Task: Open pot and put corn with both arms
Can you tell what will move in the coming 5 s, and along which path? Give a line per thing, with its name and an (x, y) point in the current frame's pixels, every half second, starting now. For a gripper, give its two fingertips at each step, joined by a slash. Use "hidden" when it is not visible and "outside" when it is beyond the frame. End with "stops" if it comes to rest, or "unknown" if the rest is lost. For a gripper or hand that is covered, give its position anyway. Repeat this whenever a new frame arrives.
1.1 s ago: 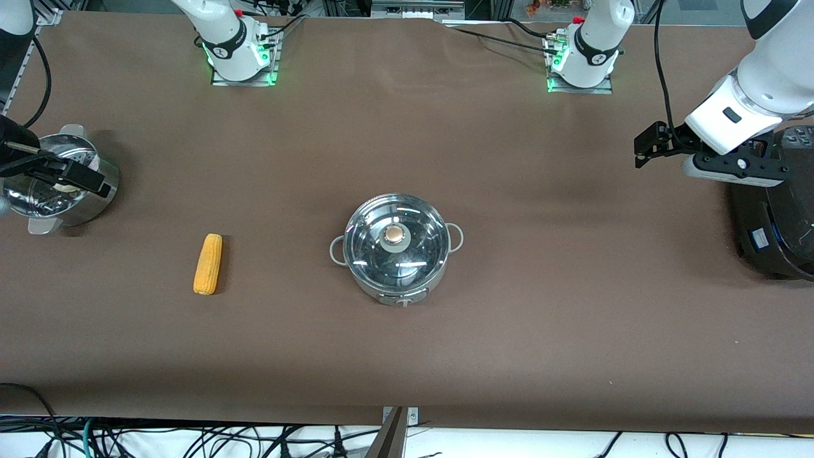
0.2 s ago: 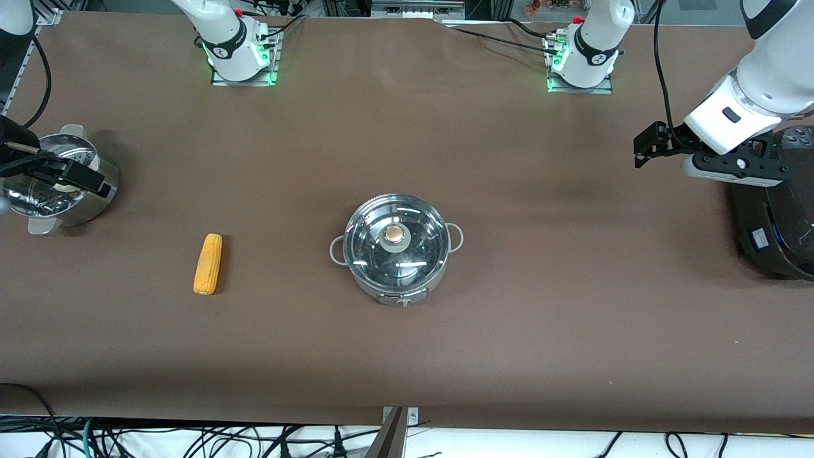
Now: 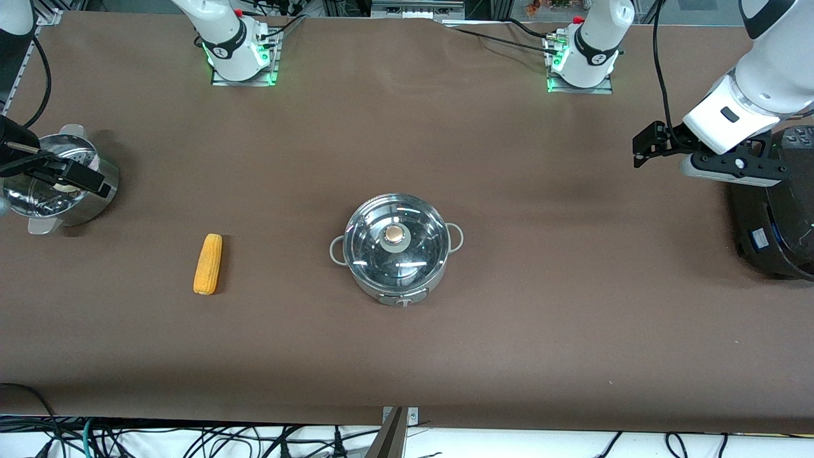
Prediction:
glass pot lid with knob: (396, 240) (396, 240) (396, 240) (396, 240) (396, 240) (396, 240) (396, 240) (396, 240) (396, 240) (403, 231) (499, 223)
robot's left gripper: (637, 162)/(688, 169) (636, 162)/(687, 169) (636, 163)/(686, 170) (610, 168)/(659, 178) (498, 181)/(542, 204) (396, 232)/(429, 256) (382, 233)/(414, 258) (371, 221)/(401, 246) (377, 226)/(399, 245) (388, 221)/(404, 235) (487, 211)/(508, 224)
robot's right gripper: (58, 181)/(104, 192) (58, 181)/(105, 192) (58, 181)/(105, 192) (60, 181)/(106, 192) (63, 183)/(109, 194) (92, 208)/(135, 218) (152, 278)/(187, 286) (181, 289)/(214, 295) (186, 273)/(218, 279) (196, 255)/(222, 259) (203, 256)/(217, 258)

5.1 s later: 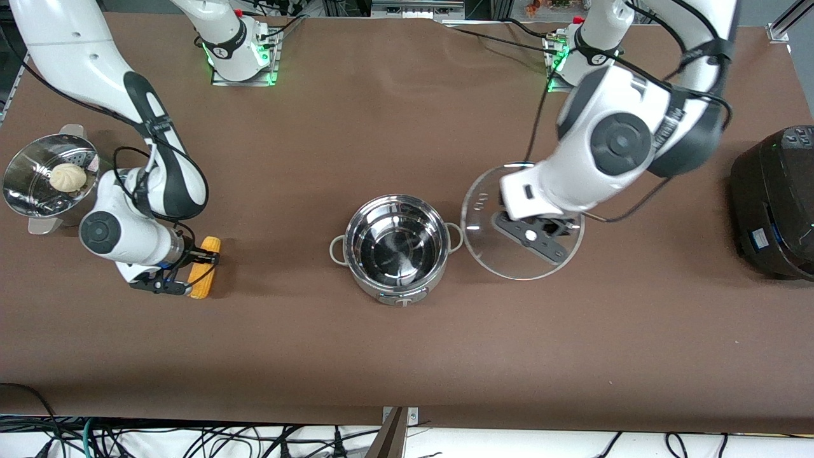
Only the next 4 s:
yellow corn cob: (203, 267) (224, 243) (348, 249) (382, 257) (401, 255) stops
glass pot lid with knob: (521, 221) (582, 244) (567, 242) stops
robot's left gripper: (511, 214)/(531, 227) (579, 239)/(595, 253) (564, 226)/(586, 244) (591, 188)/(633, 205) (650, 147)/(704, 155) (673, 153)/(728, 158) (666, 164)/(719, 165) stops
robot's right gripper: (199, 257)/(214, 260) (220, 230)/(234, 232) (345, 236)/(359, 235) (380, 243)/(392, 242) (389, 246)/(407, 245) (328, 240)/(369, 241) (136, 234)/(179, 242) (53, 183)/(100, 197) (49, 165)/(98, 175)

